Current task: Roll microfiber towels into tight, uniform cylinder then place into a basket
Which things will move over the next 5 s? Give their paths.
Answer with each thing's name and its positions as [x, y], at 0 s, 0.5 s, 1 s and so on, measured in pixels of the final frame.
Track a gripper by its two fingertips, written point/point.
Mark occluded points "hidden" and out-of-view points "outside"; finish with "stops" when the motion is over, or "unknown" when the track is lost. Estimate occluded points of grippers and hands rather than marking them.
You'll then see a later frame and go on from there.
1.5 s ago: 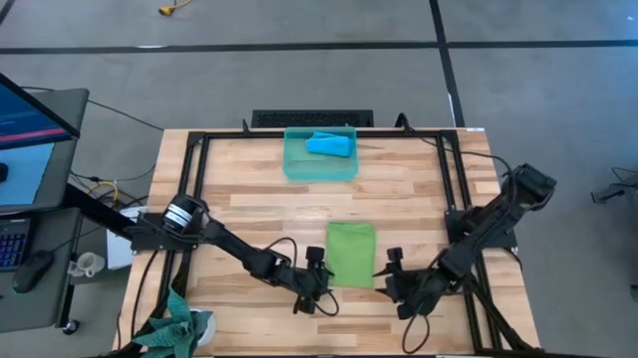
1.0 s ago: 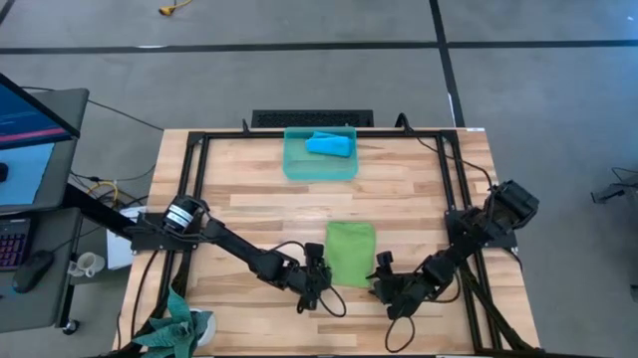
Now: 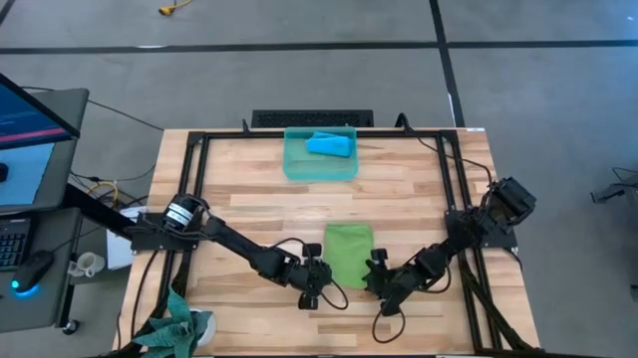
green microfiber towel: [349, 257] [346, 264] [343, 271] [338, 271] [332, 264] [329, 259] [328, 256] [327, 254] [326, 253] [330, 254] [332, 254]
robot's left gripper: [326, 276]/[326, 284] [327, 294]/[327, 295] [322, 302]/[322, 303] [321, 300]/[321, 301] [322, 298]/[322, 299] [323, 295]/[323, 296] [319, 288]/[320, 289] [313, 276]/[313, 277] [308, 277]/[308, 278] [304, 282]/[305, 285] [312, 258]/[314, 265]
robot's right gripper: [364, 288]/[362, 277] [364, 294]/[363, 292] [364, 305]/[364, 304] [362, 292]/[362, 292] [356, 276]/[356, 275] [351, 265]/[351, 264] [352, 263]/[353, 263] [352, 267]/[352, 266] [352, 268]/[352, 267] [357, 266]/[357, 266] [357, 270]/[357, 270]

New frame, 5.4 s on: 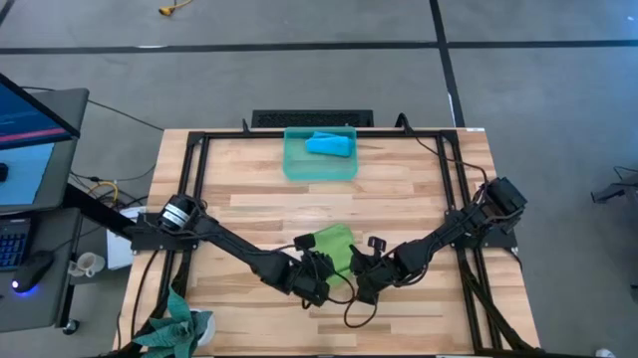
green microfiber towel: [333, 255] [330, 252] [326, 249] [323, 246] [322, 241] stops
robot's left gripper: [327, 260]/[328, 264] [330, 268]/[330, 270] [324, 270]/[324, 271] [324, 269]/[324, 270] [323, 268]/[323, 270] [321, 275]/[322, 276] [335, 273]/[336, 274] [332, 263]/[333, 264] [322, 257]/[322, 259] [317, 258]/[317, 259] [316, 258]/[317, 260]
robot's right gripper: [356, 270]/[356, 269] [354, 265]/[355, 265] [350, 258]/[350, 258] [347, 247]/[347, 246] [347, 239]/[347, 238] [347, 239]/[347, 238] [346, 239]/[347, 238] [346, 239]/[347, 238] [347, 244]/[348, 243] [346, 248]/[349, 242] [350, 247]/[353, 238]

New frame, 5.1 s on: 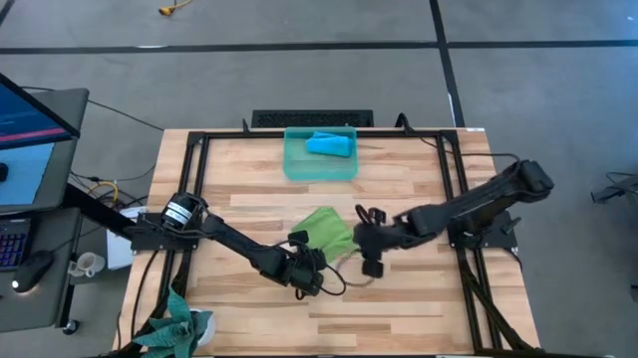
robot's right gripper: [354, 251]/[356, 241] [346, 260]/[346, 250] [343, 248]/[343, 241] [343, 244]/[345, 237] [345, 246]/[346, 239] [348, 255]/[350, 248] [350, 266]/[352, 260] [346, 268]/[348, 260] [349, 271]/[352, 259] [364, 277]/[362, 263] [362, 277]/[357, 264]

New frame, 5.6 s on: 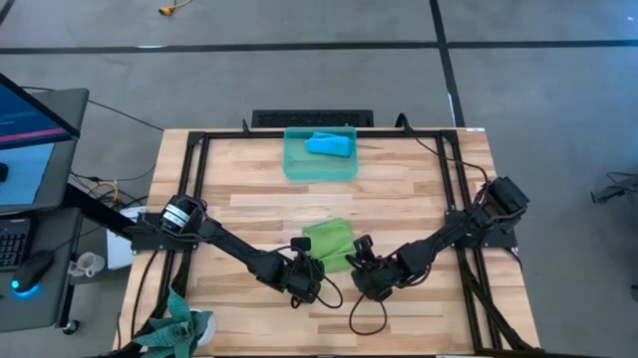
green microfiber towel: [330, 246] [330, 246] [329, 246] [329, 246] [328, 246] [328, 246] [328, 245] [328, 245] [331, 250] [336, 269] [338, 276]
robot's left gripper: [314, 266]/[314, 268] [314, 266]/[314, 268] [313, 266]/[313, 268] [311, 271]/[311, 273] [312, 273]/[312, 276] [314, 269]/[313, 282] [316, 263]/[316, 275] [311, 258]/[311, 268] [310, 266]/[310, 266] [312, 300]/[312, 300] [310, 287]/[310, 287]
robot's right gripper: [358, 273]/[353, 259] [354, 266]/[349, 254] [353, 263]/[352, 257] [353, 262]/[352, 260] [351, 263]/[351, 262] [351, 263]/[351, 262] [351, 263]/[351, 262] [351, 265]/[351, 264] [353, 269]/[353, 268] [360, 308]/[359, 307] [359, 307]/[359, 306]

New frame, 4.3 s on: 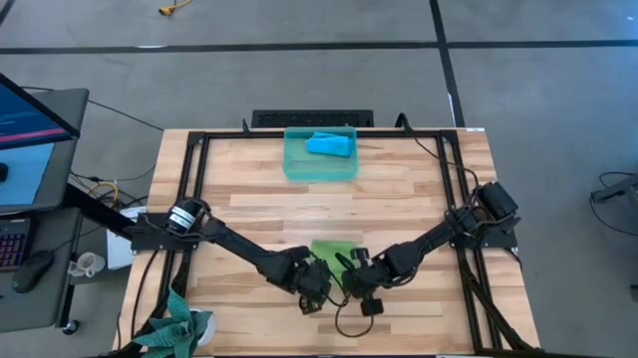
green microfiber towel: [334, 264] [338, 277] [337, 274] [336, 272] [335, 270] [334, 267] [333, 268] [333, 266] [327, 262] [324, 261] [321, 259]
robot's left gripper: [311, 281]/[311, 281] [310, 295]/[310, 295] [311, 286]/[311, 287] [305, 283]/[306, 284] [306, 282]/[307, 283] [307, 283]/[307, 283] [307, 283]/[307, 283] [308, 284]/[308, 284] [308, 284]/[308, 285] [307, 284]/[308, 285] [304, 282]/[307, 290]
robot's right gripper: [355, 289]/[354, 288] [359, 309]/[359, 309] [358, 306]/[358, 304] [359, 317]/[356, 307] [339, 307]/[337, 300] [338, 288]/[337, 283] [342, 302]/[341, 297] [339, 285]/[338, 281] [339, 269]/[340, 264] stops

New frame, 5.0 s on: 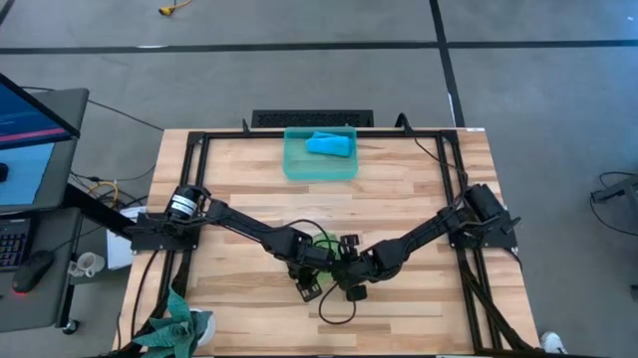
robot's left gripper: [304, 282]/[307, 290] [297, 280]/[299, 288] [308, 297]/[309, 306] [308, 285]/[309, 293] [302, 272]/[305, 280] [302, 262]/[305, 269] [300, 266]/[303, 274] stops
robot's right gripper: [339, 268]/[339, 263] [341, 268]/[340, 263] [341, 269]/[340, 264] [341, 269]/[340, 265] [341, 272]/[341, 267] [342, 273]/[342, 268] [342, 272]/[342, 268] [346, 273]/[345, 265] [363, 265]/[362, 257] [359, 275]/[356, 266] [347, 282]/[340, 270]

